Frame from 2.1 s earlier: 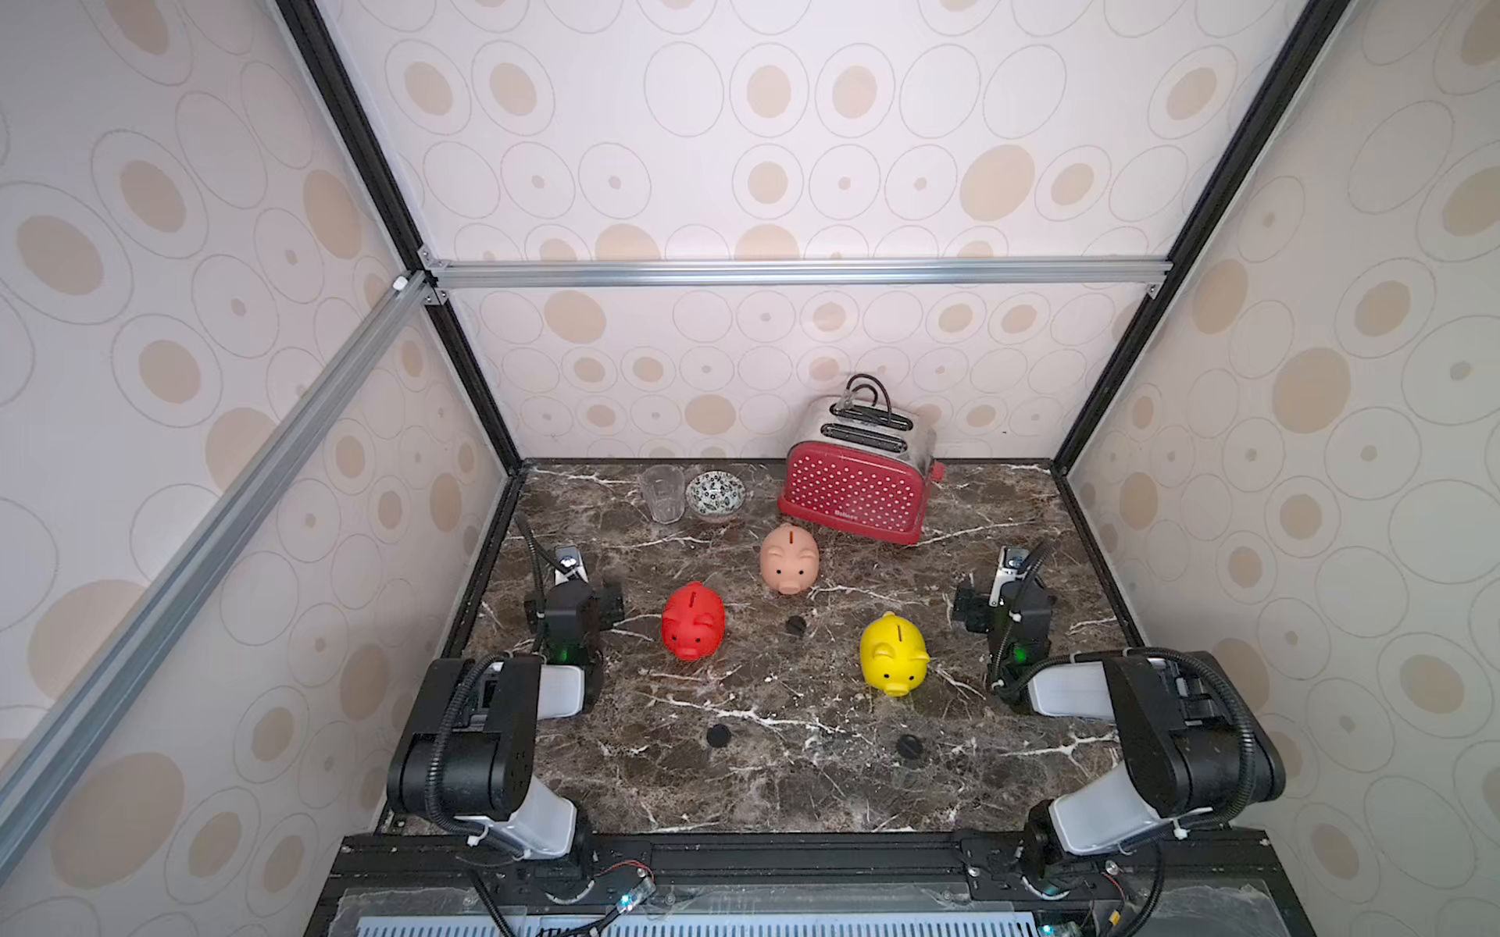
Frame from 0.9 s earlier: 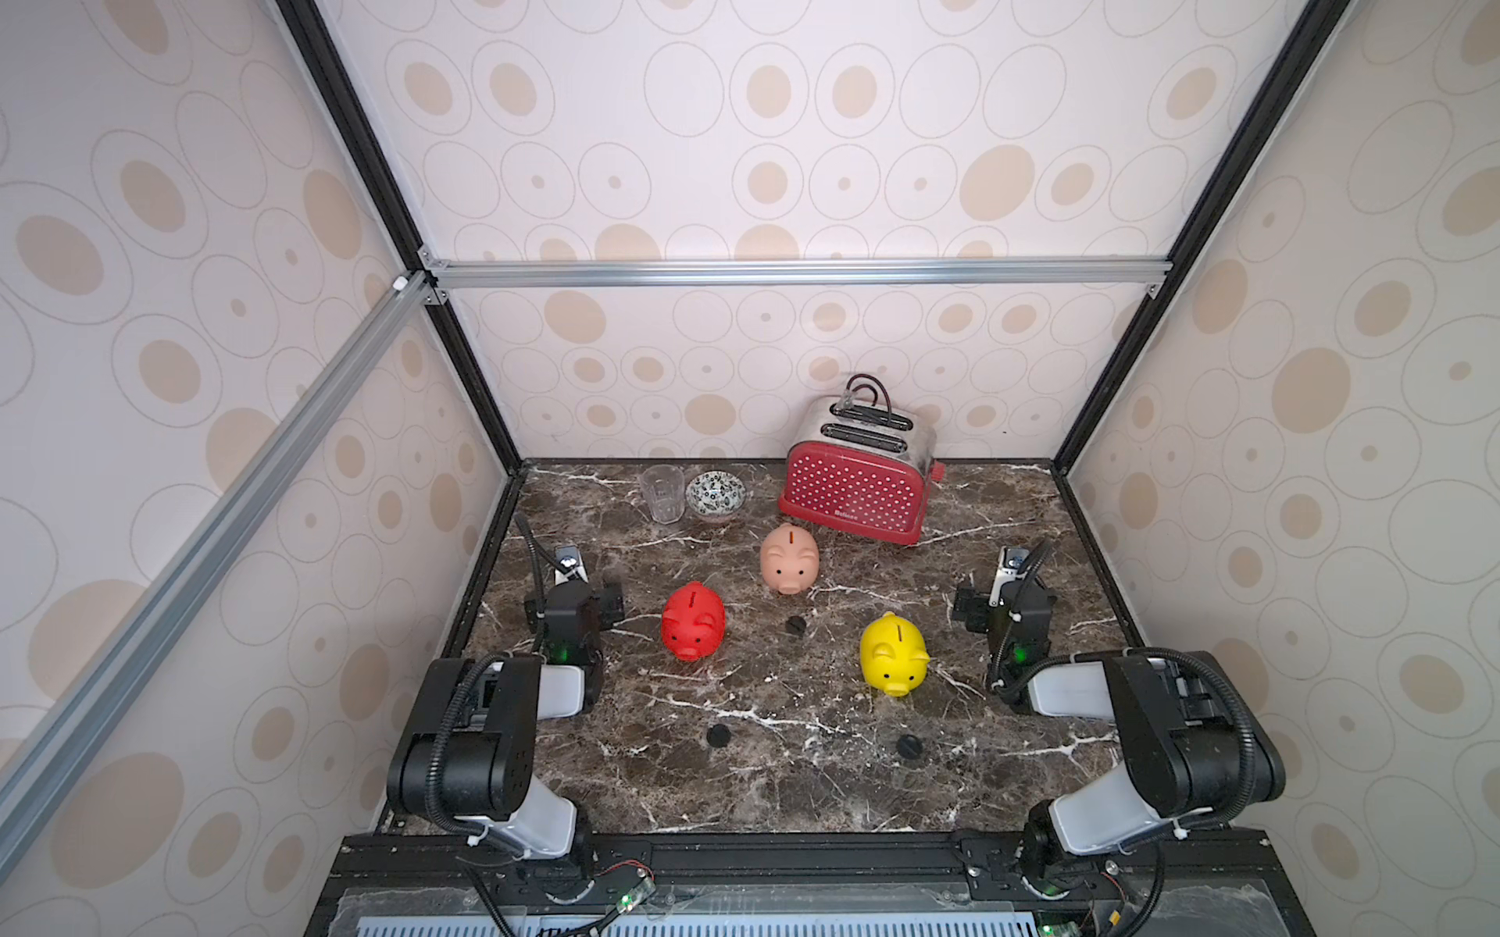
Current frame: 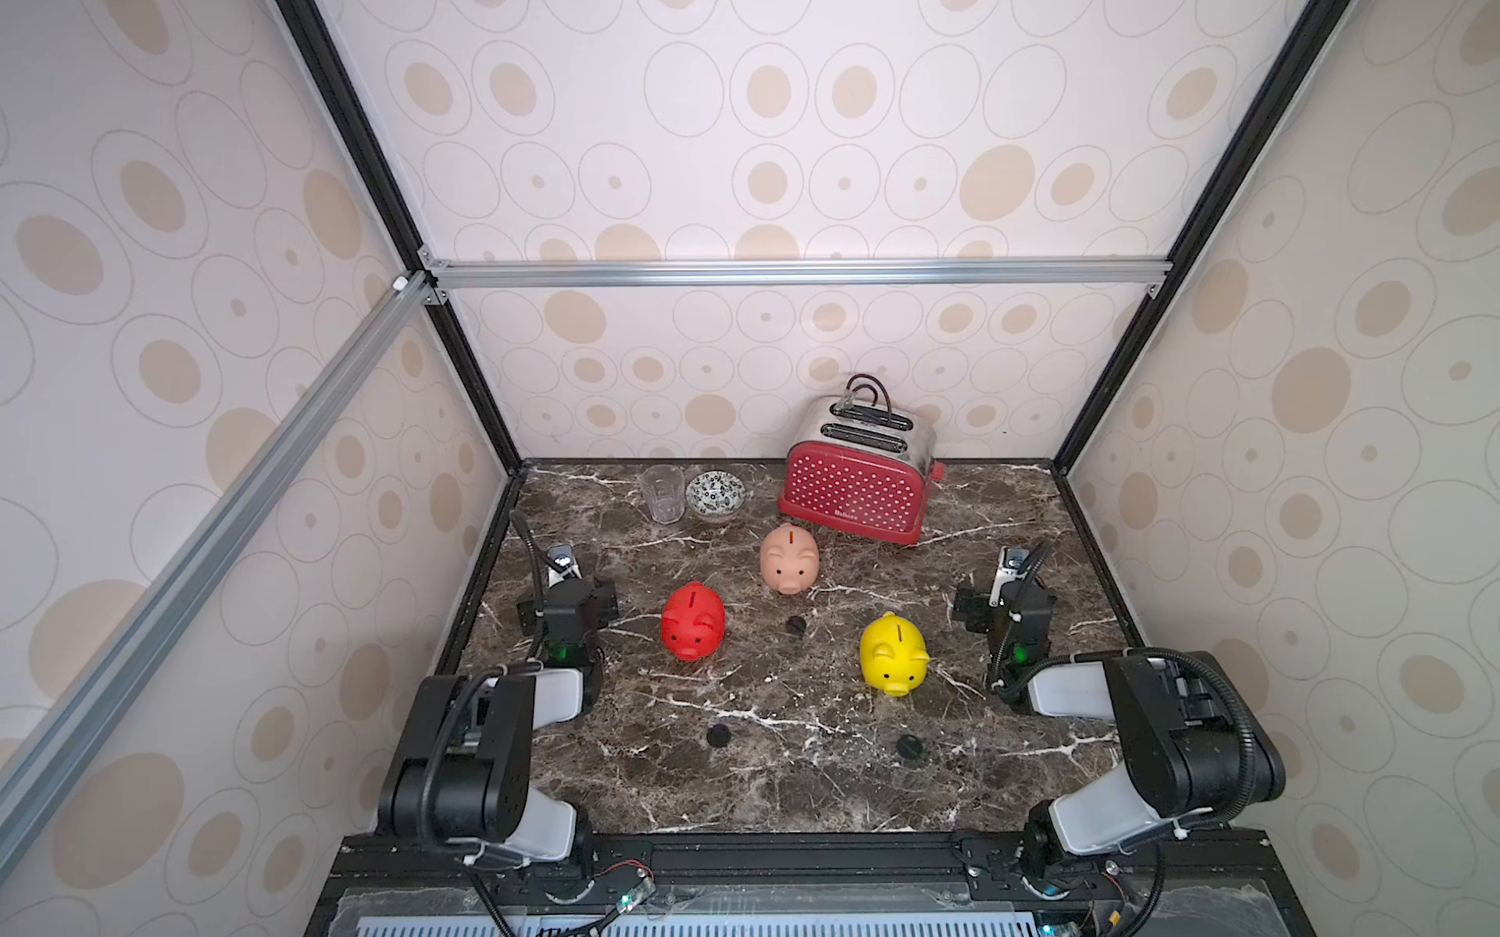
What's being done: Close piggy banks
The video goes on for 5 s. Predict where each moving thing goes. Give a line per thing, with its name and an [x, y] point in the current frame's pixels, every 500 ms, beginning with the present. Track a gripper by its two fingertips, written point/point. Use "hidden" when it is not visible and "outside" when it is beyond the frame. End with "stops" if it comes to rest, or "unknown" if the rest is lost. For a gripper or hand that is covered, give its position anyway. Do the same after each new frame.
robot's left gripper: [538, 589]/[596, 576] [513, 553]/[573, 522] [607, 588]/[657, 567] [644, 616]/[683, 590] [658, 609]/[691, 583] [662, 615]/[692, 588] [664, 616]/[691, 592] [667, 607]/[690, 586] [665, 605]/[687, 584] [664, 610]/[686, 589] [660, 618]/[684, 596]
robot's right gripper: [966, 582]/[1023, 588] [1023, 525]/[1080, 543] [798, 608]/[846, 610] [715, 608]/[759, 626] [704, 596]/[736, 623] [703, 600]/[732, 630] [699, 597]/[723, 627] [694, 595]/[715, 625] [691, 594]/[710, 627] [689, 599]/[709, 634] [688, 574]/[704, 608]

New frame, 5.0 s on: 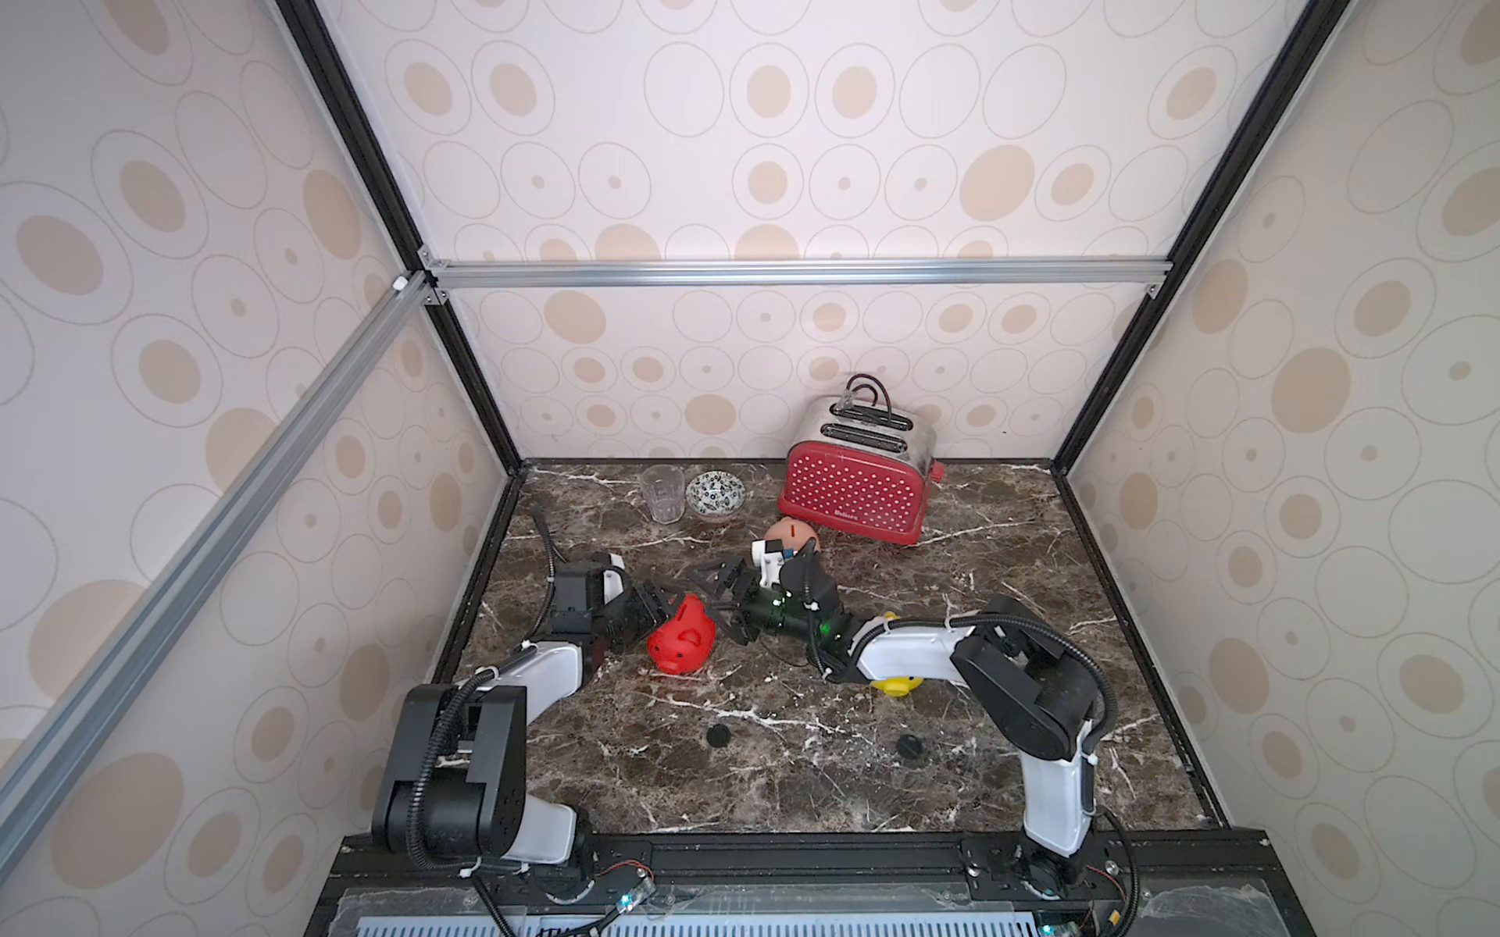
robot's right gripper: [688, 574]/[704, 608] [698, 601]/[719, 632] [703, 618]/[727, 650] [698, 627]/[720, 663] [689, 635]/[710, 672] [686, 630]/[705, 665] [690, 628]/[709, 662] [695, 624]/[712, 657] [691, 627]/[710, 659] [686, 625]/[701, 656] [684, 621]/[699, 651]

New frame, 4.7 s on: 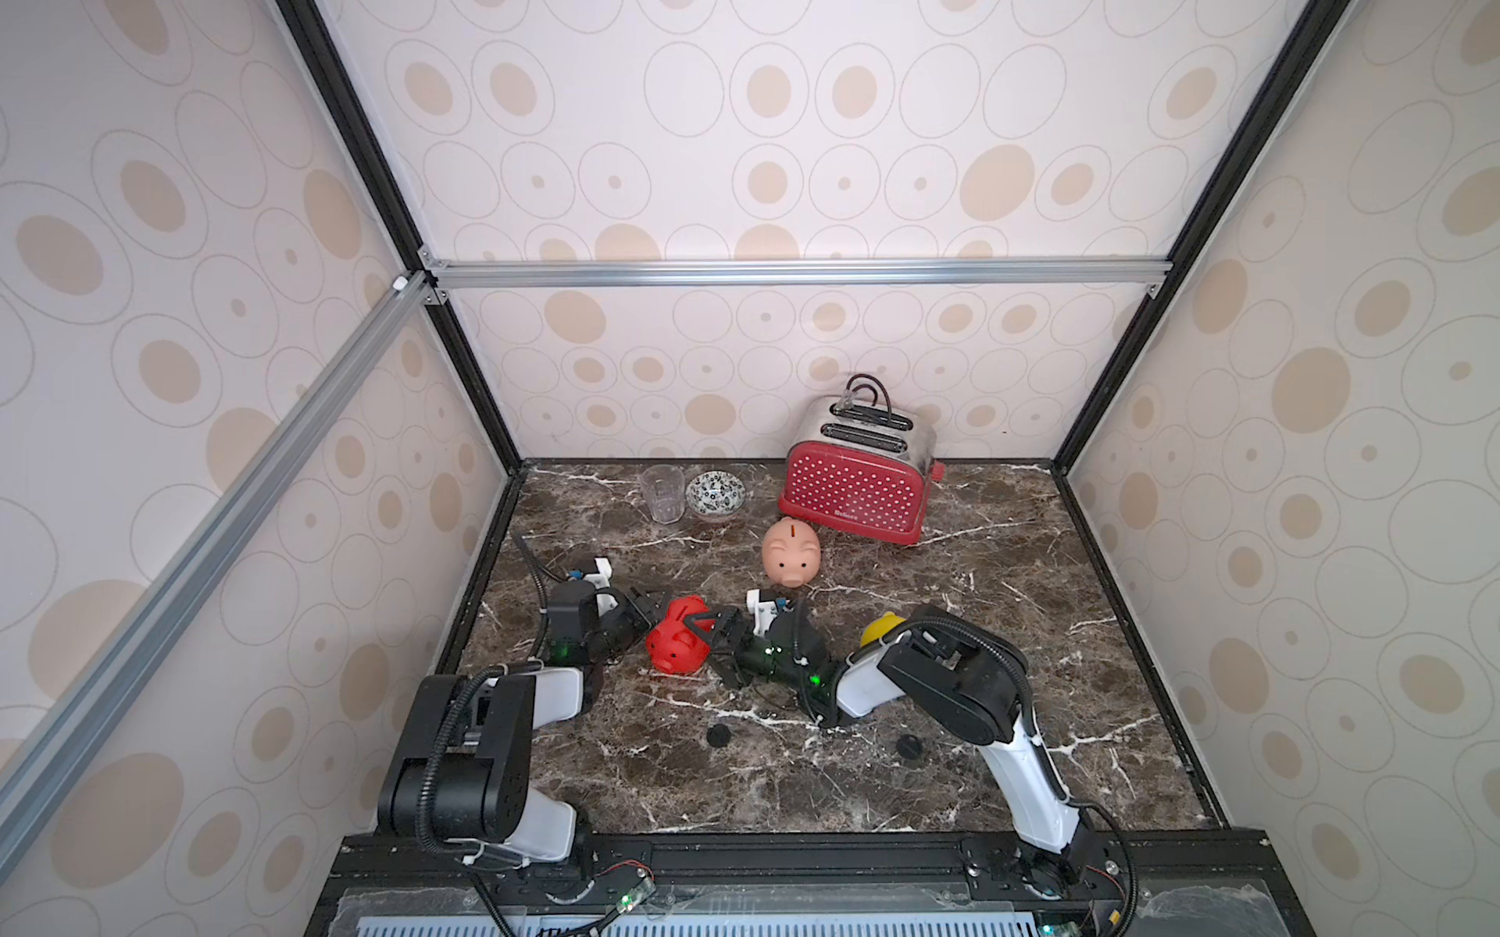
red piggy bank: [680, 635] [680, 635] [685, 636] [682, 637] [682, 650] [687, 661] [689, 668] [690, 674] stops
robot's left gripper: [663, 609]/[674, 596] [663, 610]/[674, 597] [667, 611]/[677, 599] [662, 612]/[673, 599] [657, 641]/[668, 626] [656, 644]/[669, 629] [659, 647]/[673, 632] [665, 647]/[680, 632] [662, 644]/[681, 626] [642, 640]/[665, 617] [622, 648]/[646, 623]
robot's right gripper: [684, 622]/[700, 653] [684, 621]/[699, 652] [691, 623]/[707, 653] [692, 627]/[708, 658] [687, 621]/[700, 650] [686, 625]/[701, 653] [669, 638]/[702, 662] [664, 652]/[709, 667] [662, 656]/[711, 666] [659, 651]/[709, 657] [648, 656]/[700, 655]

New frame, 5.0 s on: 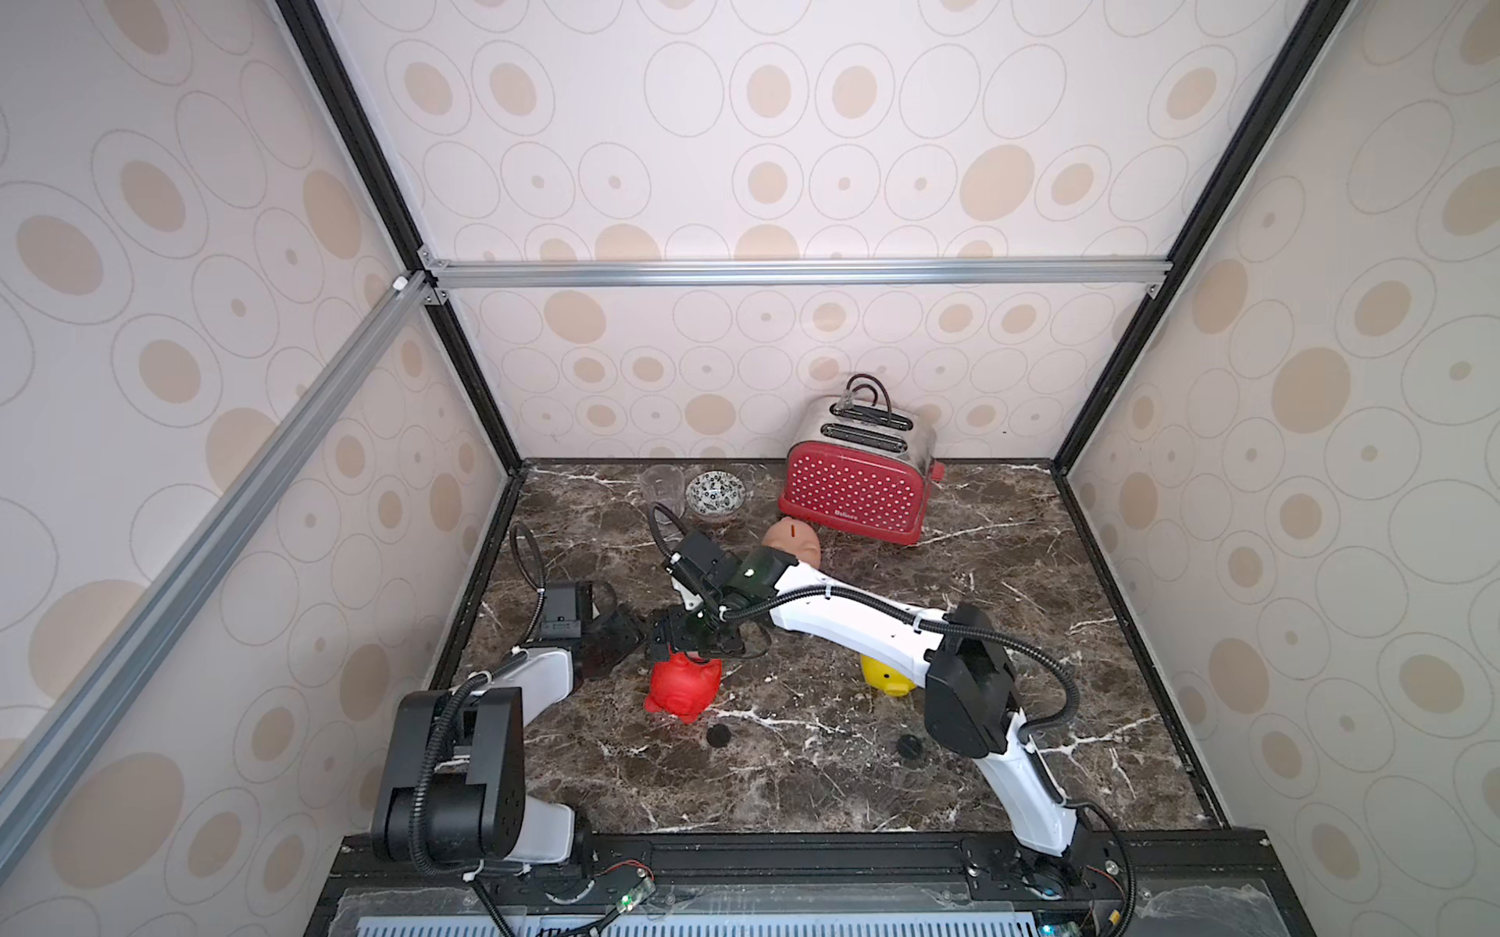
robot's left gripper: [622, 648]/[646, 623] [608, 665]/[634, 637] [586, 672]/[616, 641] [597, 689]/[626, 657] [608, 706]/[635, 671] [624, 725]/[649, 688] [635, 717]/[657, 677] [637, 703]/[659, 663] [639, 691]/[661, 650] [635, 674]/[661, 633] [619, 683]/[652, 640]
robot's right gripper: [648, 656]/[700, 655] [644, 640]/[698, 636] [674, 625]/[725, 617] [678, 628]/[719, 612] [674, 644]/[708, 619] [667, 650]/[696, 620] [661, 655]/[690, 630] [673, 664]/[705, 639] [678, 657]/[725, 639] [686, 624]/[734, 608] [668, 599]/[712, 587]

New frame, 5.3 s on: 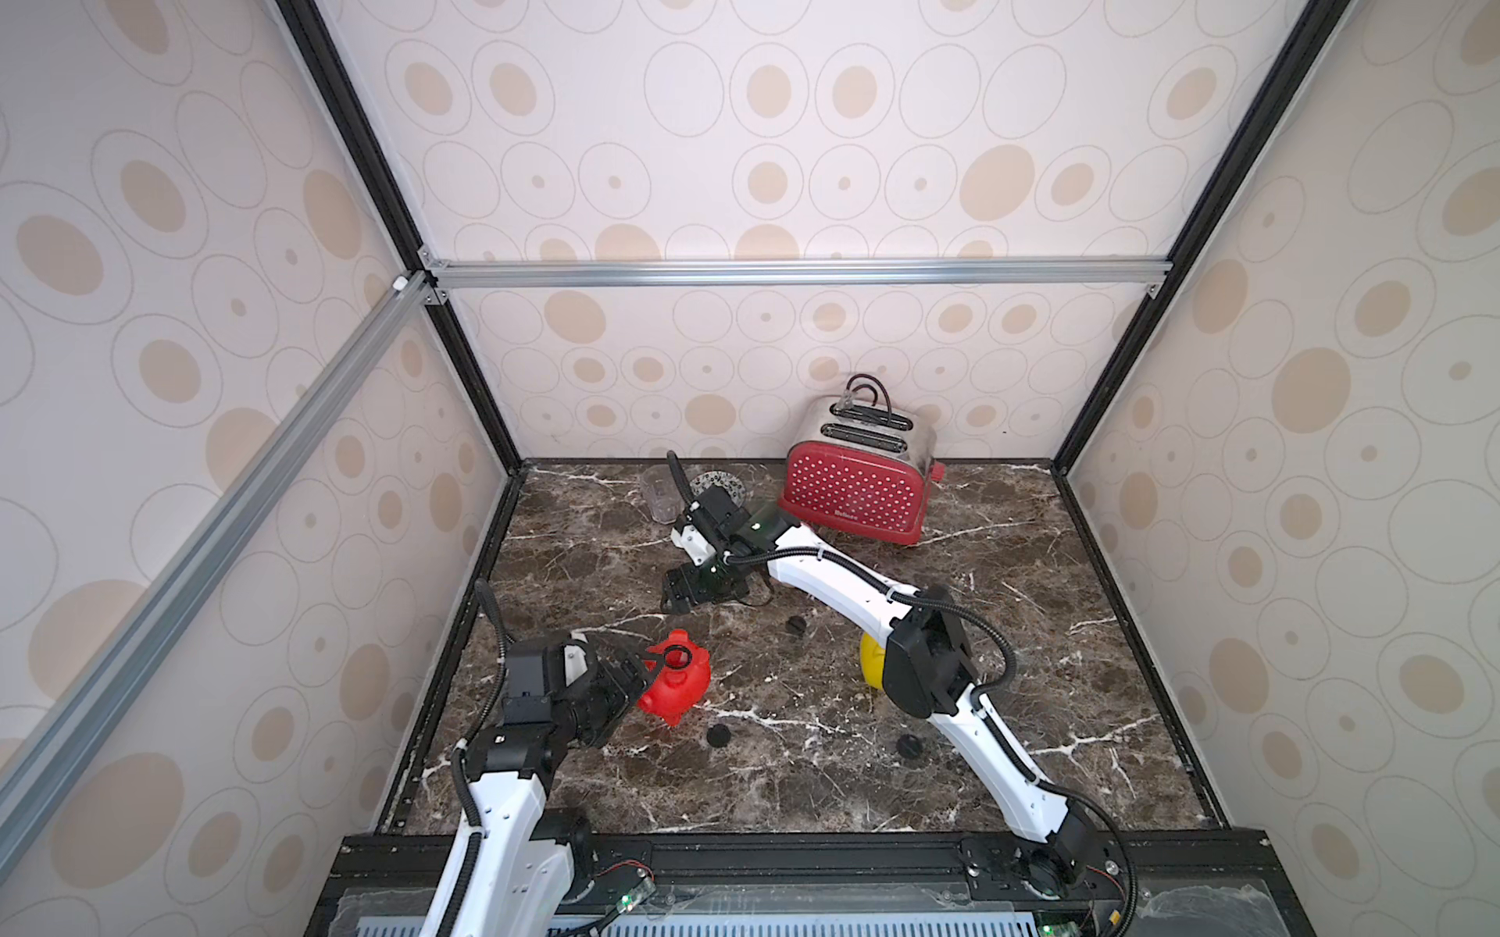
robot's right gripper: [663, 609]/[704, 599] [658, 614]/[697, 605] [661, 627]/[699, 618] [681, 642]/[720, 631] [701, 637]/[740, 626] stops

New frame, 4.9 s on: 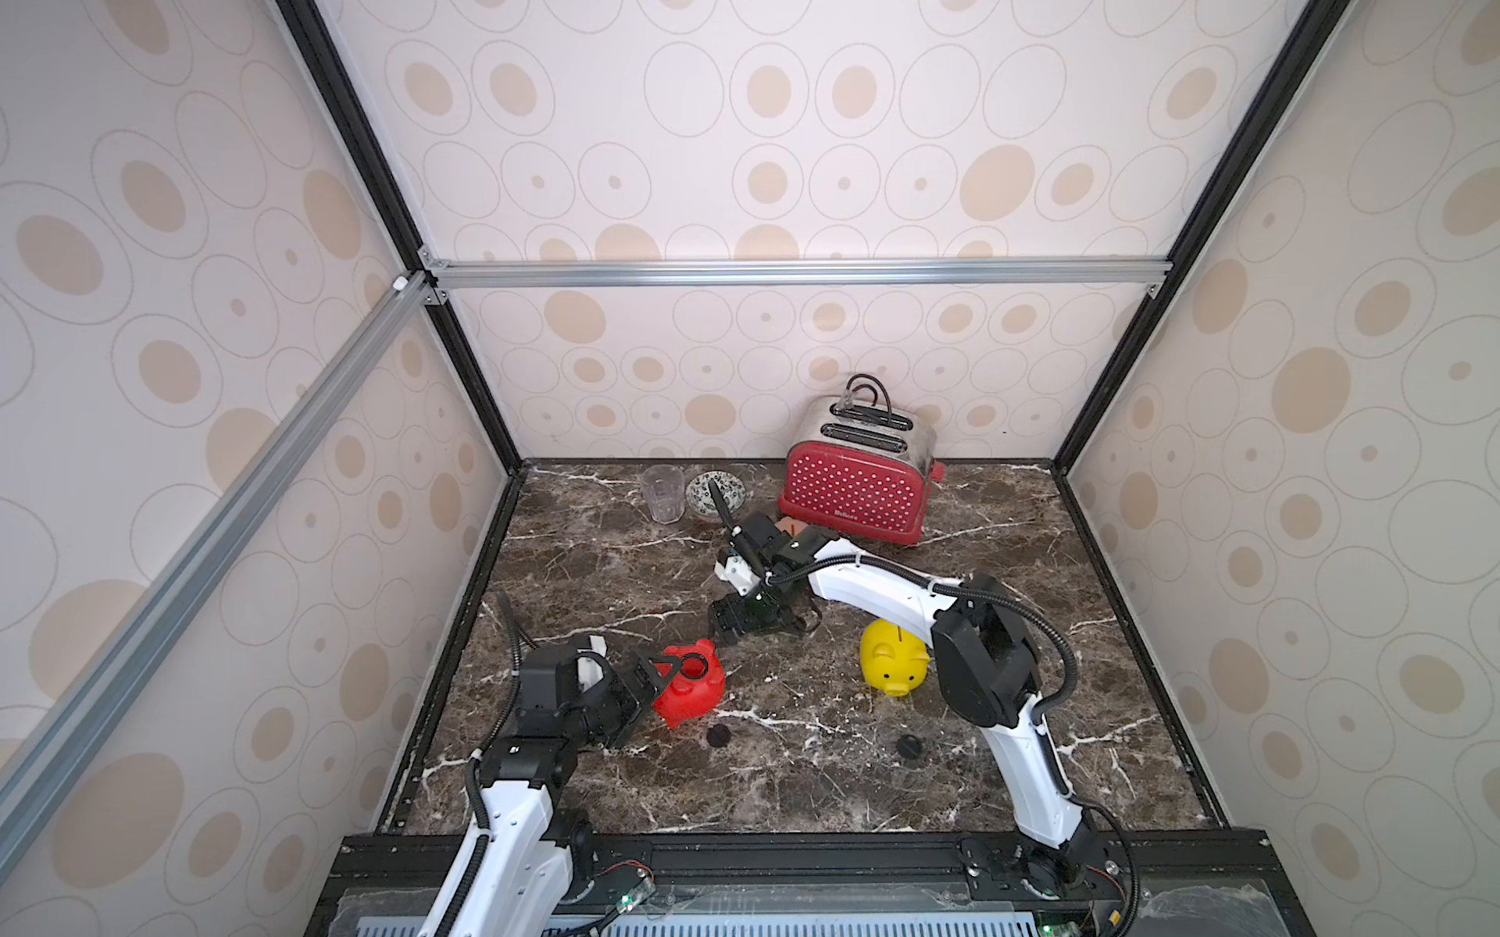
robot's left gripper: [656, 704]/[680, 664] [657, 710]/[681, 667] [652, 700]/[679, 657] [652, 683]/[681, 643] [645, 687]/[676, 647] [636, 700]/[668, 659] [654, 712]/[678, 668] [653, 705]/[680, 661] [654, 691]/[681, 647] [657, 677]/[684, 635] [663, 660]/[689, 619]
robot's right gripper: [710, 644]/[751, 634] [709, 645]/[748, 635] [722, 671]/[763, 660] [726, 683]/[767, 672] [728, 677]/[770, 664] [724, 653]/[766, 639] [704, 634]/[744, 622] [704, 650]/[742, 640] [715, 662]/[754, 653] stops

